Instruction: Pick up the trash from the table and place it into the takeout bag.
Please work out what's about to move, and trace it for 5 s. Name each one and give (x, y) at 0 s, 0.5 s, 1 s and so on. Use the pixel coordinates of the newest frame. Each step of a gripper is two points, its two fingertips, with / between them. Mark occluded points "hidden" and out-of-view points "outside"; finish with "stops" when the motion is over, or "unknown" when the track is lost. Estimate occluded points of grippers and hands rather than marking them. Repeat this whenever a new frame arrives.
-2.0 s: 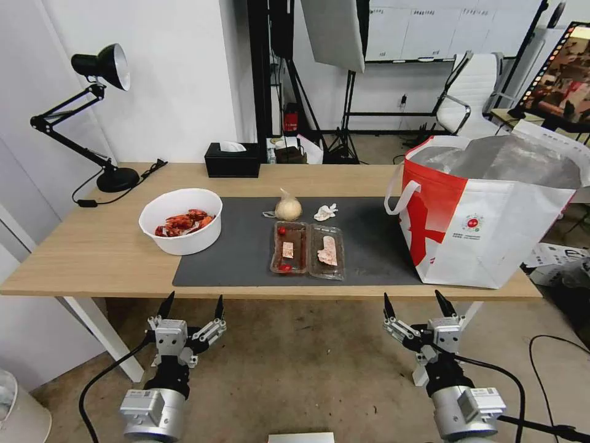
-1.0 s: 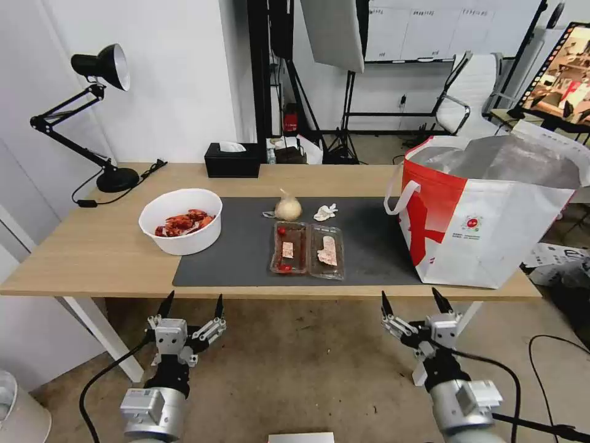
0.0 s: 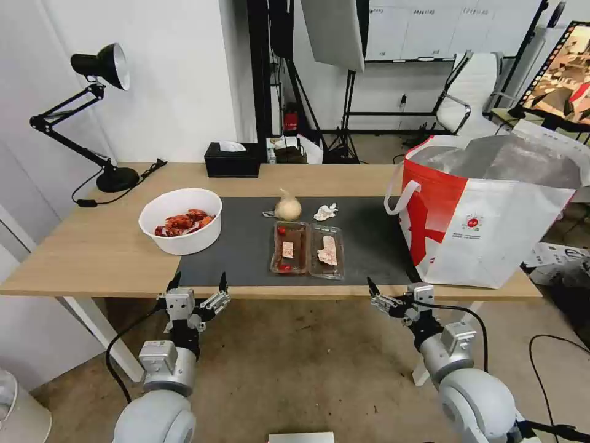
clear plastic clamshell food container: (308, 250) (308, 250) (308, 250) (308, 250) (308, 250) (308, 250) (308, 250) (307, 247) (298, 245) (289, 246) (289, 246)
robot's left gripper: (178, 275)/(225, 273) (178, 275)/(224, 273) (175, 279)/(221, 277) (170, 284)/(217, 282) (168, 285)/(215, 283) (169, 286)/(216, 284) (171, 286)/(217, 284) (171, 288)/(217, 286) (168, 289)/(215, 286) (164, 289)/(211, 285) (164, 286)/(211, 281)
robot's right gripper: (409, 273)/(369, 279) (363, 274)/(336, 261) (323, 290)/(302, 268) (309, 281)/(290, 256) (304, 280)/(287, 253) (305, 281)/(289, 252) (310, 279)/(296, 249) (321, 271)/(304, 244) (309, 258)/(290, 232) (298, 259)/(279, 233) (295, 195)/(272, 199)

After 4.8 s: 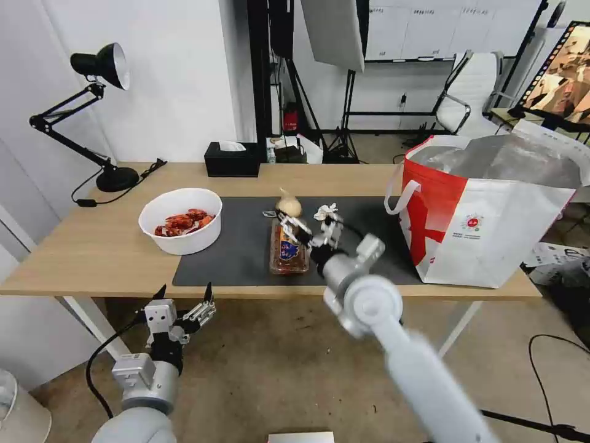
clear plastic clamshell food container: (289, 246) (289, 246) (289, 246) (289, 246) (289, 246) (289, 246) (289, 246) (289, 246) (289, 246) (290, 246) (291, 205)
robot's left gripper: (163, 287)/(210, 283) (167, 287)/(213, 282) (185, 271)/(226, 265) (212, 259)/(241, 246) (231, 256)/(255, 238) (246, 252)/(267, 232) (262, 257)/(282, 236) (266, 262)/(286, 242) (272, 260)/(285, 248) (275, 256)/(276, 256) (269, 243)/(269, 243)
robot's right gripper: (300, 219)/(275, 206) (286, 206)/(275, 213) (292, 222)/(292, 222) (287, 226)/(287, 226) (289, 226)/(289, 226) (291, 229)/(290, 229) (290, 229)/(290, 229) (288, 229)/(288, 229) (288, 229)/(288, 229) (287, 229)/(287, 230) (303, 189)/(295, 188)

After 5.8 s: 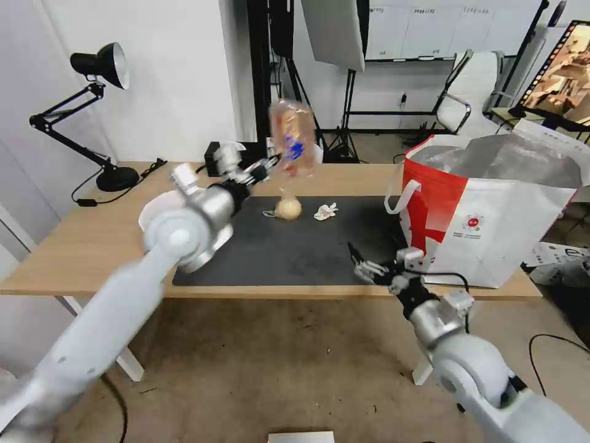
clear plastic clamshell food container: (293, 138) (392, 105) (435, 113) (449, 118) (458, 130) hidden hidden hidden hidden hidden hidden
robot's left gripper: (288, 148)/(288, 148) (381, 114)/(381, 113) (409, 130)/(410, 130) (425, 136)/(426, 136) (426, 140)/(437, 145) (371, 132)/(407, 143) (251, 185)/(290, 200) (200, 226)/(243, 237) (173, 279)/(217, 286) (170, 279)/(215, 285) (163, 277)/(209, 281)
robot's right gripper: (390, 239)/(352, 248) (389, 261)/(349, 271) (389, 263)/(350, 273) (389, 260)/(350, 270) (389, 262)/(350, 271) (402, 262)/(361, 272) (418, 256)/(374, 266) (465, 264)/(413, 269) (452, 291)/(404, 297) (424, 274)/(382, 284) (373, 222)/(339, 233)

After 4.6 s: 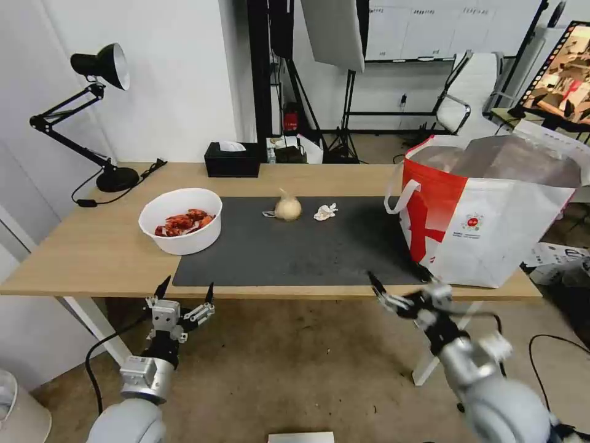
crumpled white tissue: (325, 212) (325, 212) (325, 212) (326, 212) (327, 211) (334, 198) (378, 158) (430, 128) hidden hidden hidden
robot's left gripper: (168, 278)/(213, 284) (161, 277)/(206, 281) (152, 282)/(199, 283) (150, 283)/(197, 285) (150, 282)/(197, 284) (151, 278)/(198, 280) (147, 267)/(197, 270) (151, 260)/(200, 262) (153, 255)/(202, 257) (153, 247)/(202, 249) (141, 254)/(192, 254)
robot's right gripper: (410, 261)/(371, 273) (365, 218)/(331, 225) (340, 199)/(309, 202) (338, 206)/(309, 209) (332, 210)/(319, 210) (331, 205)/(331, 205) (381, 132)/(381, 132) (452, 140)/(452, 140) (469, 147)/(442, 145) (422, 140)/(381, 141) (394, 208)/(355, 219)

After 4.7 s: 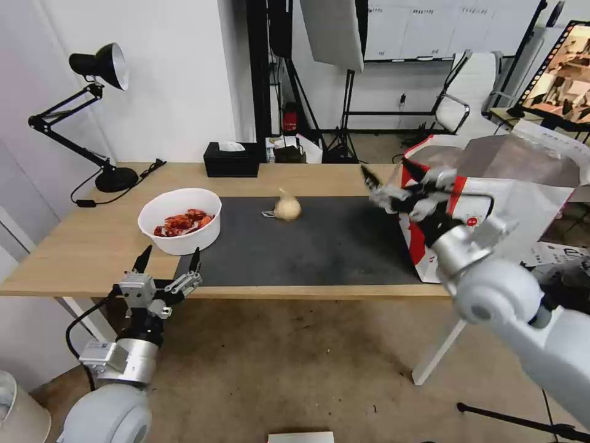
small beige knotted plastic pouch: (288, 208) (288, 208) (288, 208) (288, 208) (288, 208) (288, 208) (288, 208) (288, 205) (328, 182) (377, 153) (426, 125)
robot's left gripper: (149, 248)/(199, 249) (144, 259)/(195, 259) (157, 282)/(205, 284) (162, 289)/(209, 293) (165, 289)/(212, 294) (156, 295)/(203, 297) (154, 293)/(202, 296) (153, 293)/(200, 295) (154, 290)/(203, 293) (163, 289)/(211, 292) (166, 282)/(216, 286)
robot's right gripper: (403, 160)/(363, 167) (404, 250)/(364, 261) (407, 294)/(367, 303) (400, 285)/(361, 293) (343, 217)/(309, 225) (306, 193)/(275, 201) (305, 197)/(276, 205) (299, 204)/(280, 209) (300, 196)/(296, 197) (364, 148)/(362, 149) (436, 121)/(432, 121)

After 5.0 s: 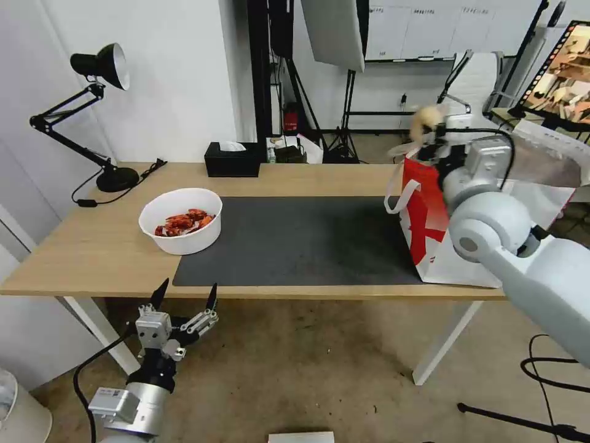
small beige knotted plastic pouch: (426, 125) (458, 142) hidden hidden hidden hidden hidden hidden hidden hidden hidden
robot's left gripper: (166, 282)/(216, 286) (168, 283)/(218, 286) (165, 283)/(216, 286) (167, 280)/(218, 284) (159, 280)/(211, 282) (159, 292)/(210, 292) (161, 300)/(211, 301) (162, 301)/(212, 302) (162, 299)/(212, 300) (159, 290)/(208, 290) (122, 220)/(167, 216)
robot's right gripper: (436, 121)/(432, 121) (481, 147)/(465, 146) (489, 152)/(446, 150) (489, 149)/(439, 145) (423, 146)/(379, 150) (411, 245)/(371, 254) (420, 279)/(379, 286) (422, 284)/(381, 289) stops

